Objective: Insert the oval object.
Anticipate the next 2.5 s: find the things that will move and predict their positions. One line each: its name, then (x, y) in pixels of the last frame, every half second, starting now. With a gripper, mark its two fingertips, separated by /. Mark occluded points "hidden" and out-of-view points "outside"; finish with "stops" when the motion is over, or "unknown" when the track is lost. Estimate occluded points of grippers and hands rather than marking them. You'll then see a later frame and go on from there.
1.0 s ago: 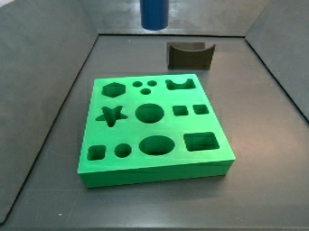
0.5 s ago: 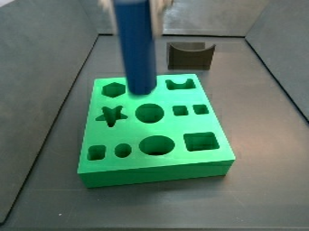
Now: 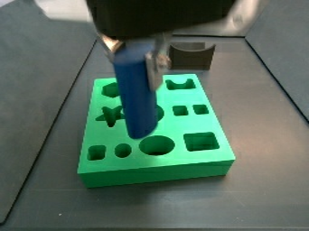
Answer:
blue oval peg: (137, 90) (144, 98) (145, 102) (157, 113) (165, 123) hidden
gripper: (153, 85)/(127, 79) (158, 97)/(137, 86) (155, 101)/(141, 86) (165, 118)/(157, 100) (173, 130)/(166, 110) (160, 133)/(158, 113)

